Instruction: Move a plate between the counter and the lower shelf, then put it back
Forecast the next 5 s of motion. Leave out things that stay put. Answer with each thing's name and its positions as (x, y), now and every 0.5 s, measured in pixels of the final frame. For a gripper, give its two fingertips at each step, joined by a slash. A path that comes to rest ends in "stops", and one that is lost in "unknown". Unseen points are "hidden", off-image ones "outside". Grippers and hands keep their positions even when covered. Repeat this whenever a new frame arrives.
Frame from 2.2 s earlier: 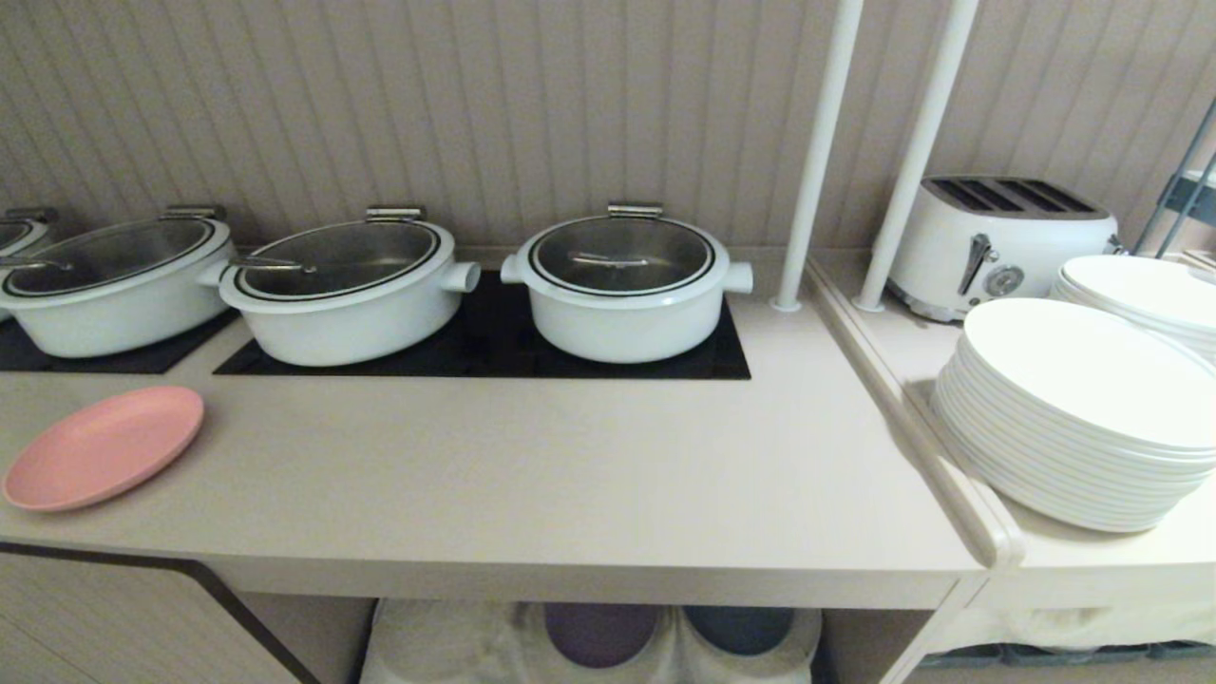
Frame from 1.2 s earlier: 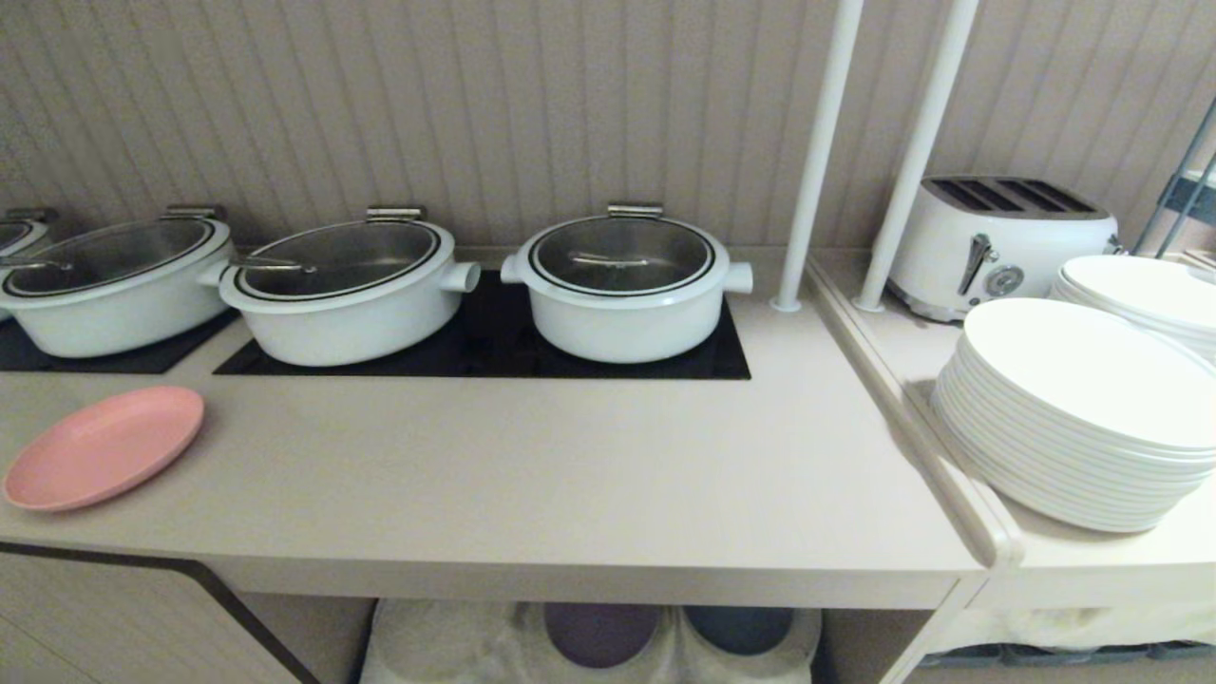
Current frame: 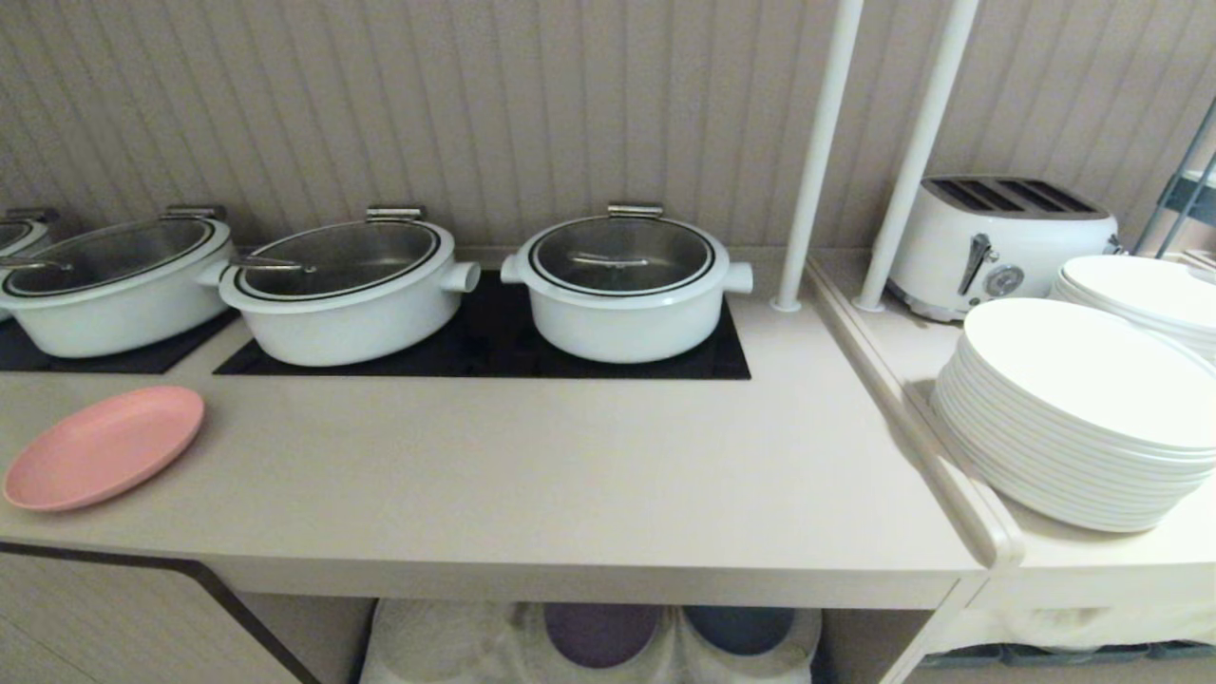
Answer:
pink plate: (104, 448) (130, 450) (199, 452) (279, 455) (360, 457) (446, 459) (534, 461) (624, 463) (686, 463) (725, 461) (763, 459)

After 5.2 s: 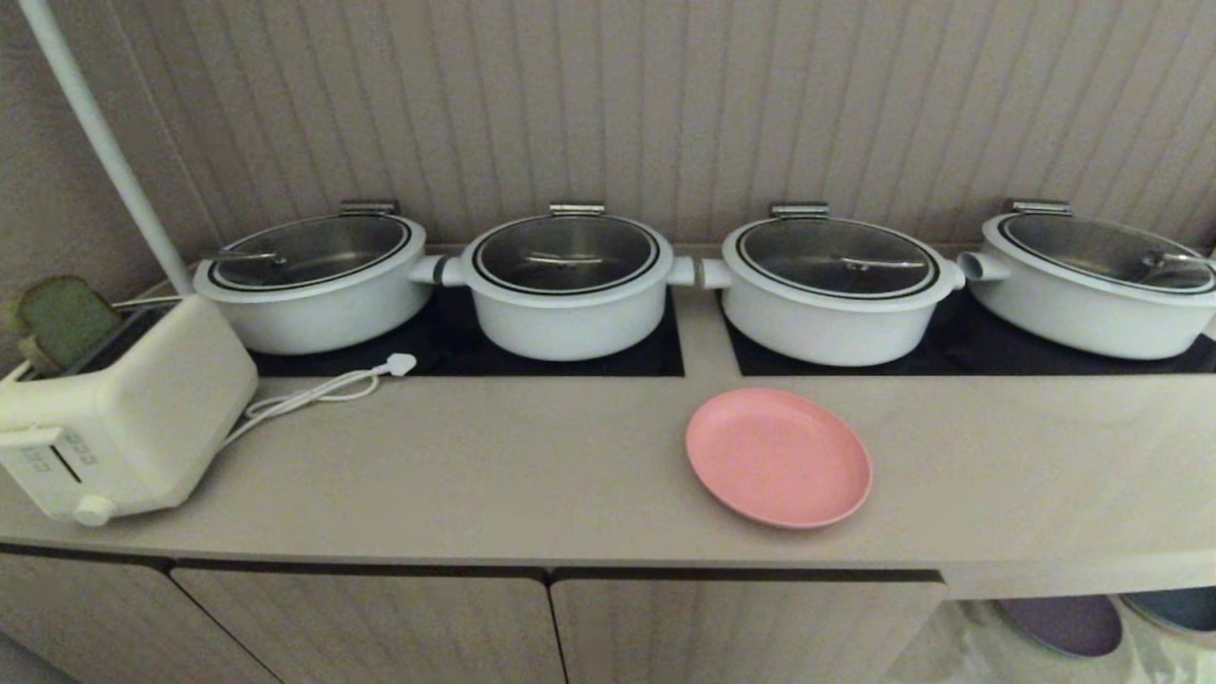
robot's right gripper: outside outside outside outside outside (1074, 414)/(1078, 414) (974, 451)/(977, 452) (976, 505)/(979, 505) (957, 450)/(962, 449) (884, 467)/(929, 456) (852, 481)/(913, 464)

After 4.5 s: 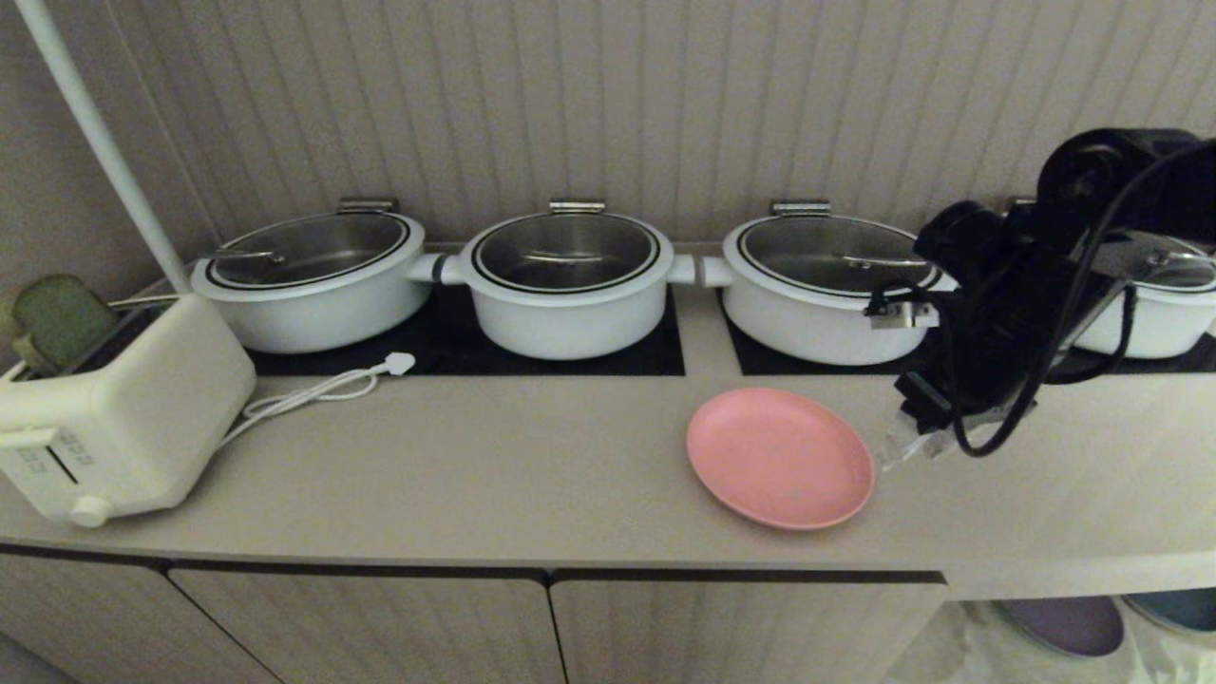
pink plate: (779, 458) (779, 458) (779, 458) (779, 458) (779, 456) (781, 447) (782, 441) (780, 444) (781, 437) (786, 419) (817, 468)
robot's right gripper: (890, 465)/(933, 455) (855, 481)/(915, 464) (825, 476)/(896, 466) (814, 466)/(888, 460) (815, 458)/(889, 450) (830, 458)/(876, 453) (850, 450)/(859, 450) (855, 444)/(862, 444) (862, 425)/(867, 426) (877, 413)/(882, 414) (918, 455)/(923, 457)

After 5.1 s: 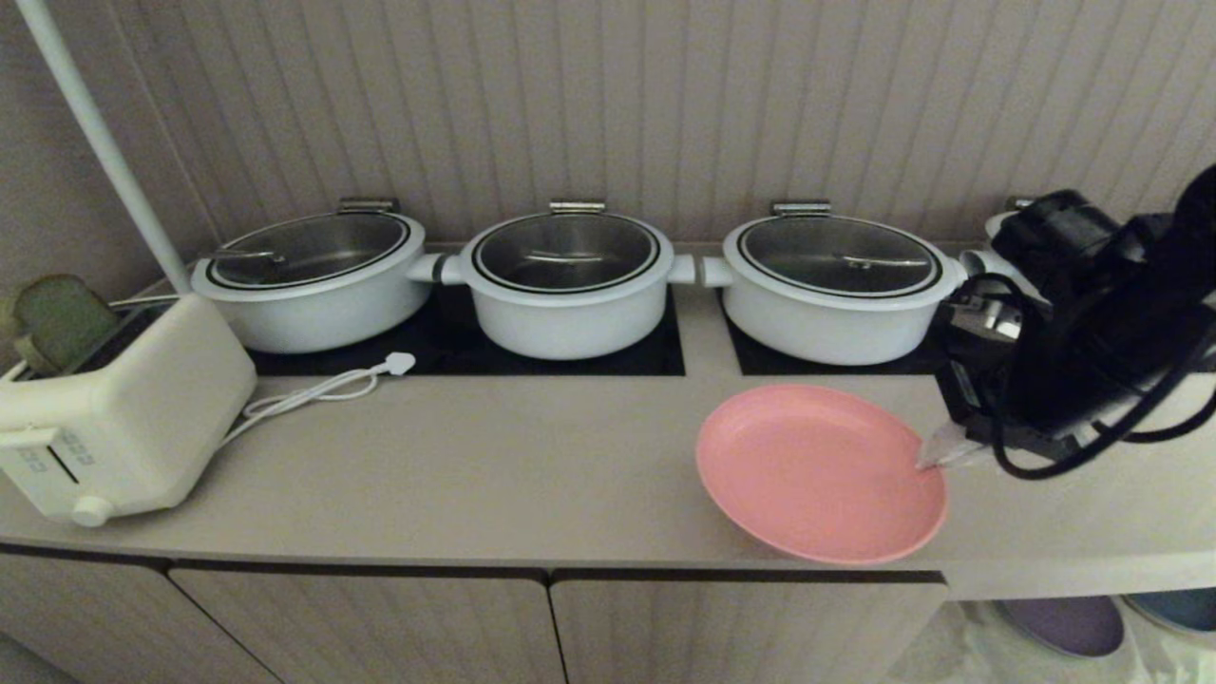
pink plate: (821, 475) (873, 553) (925, 630) (961, 682) stops
robot's right gripper: (927, 466)/(933, 468) (1021, 558)/(1027, 560) outside outside outside outside outside stops

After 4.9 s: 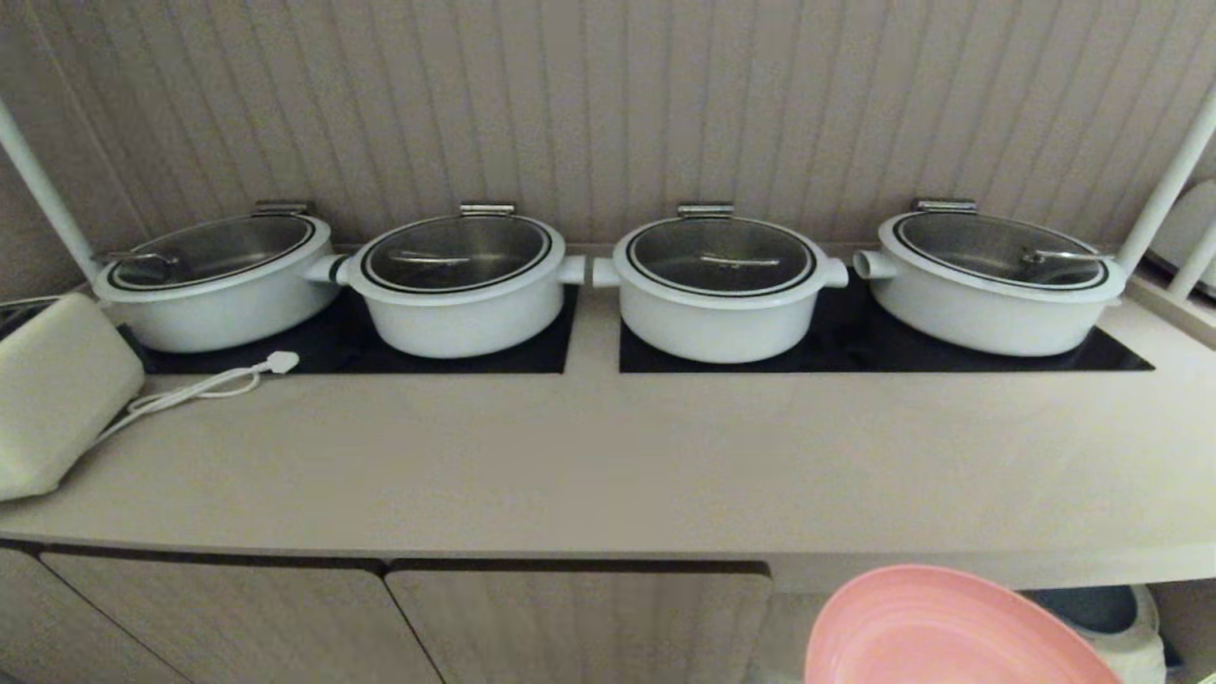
pink plate: (963, 674) (965, 671) (965, 671) (967, 671) (972, 667) (977, 664) (981, 660) (981, 655) (982, 650) (980, 663) (979, 671)

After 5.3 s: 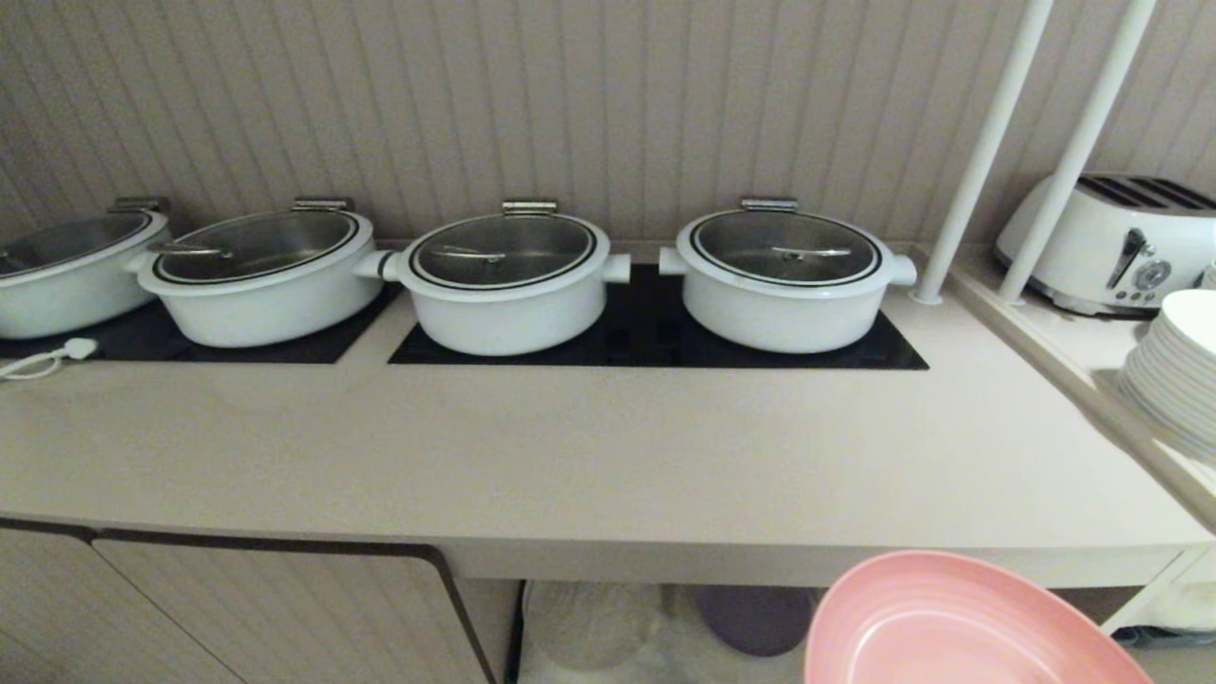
pink plate: (979, 671) (979, 669) (979, 667) (980, 666) (982, 666) (984, 671) (984, 674) (983, 676) (981, 678) (968, 668) (946, 637)
robot's right gripper: outside outside outside outside outside outside outside outside outside outside (1087, 682)/outside

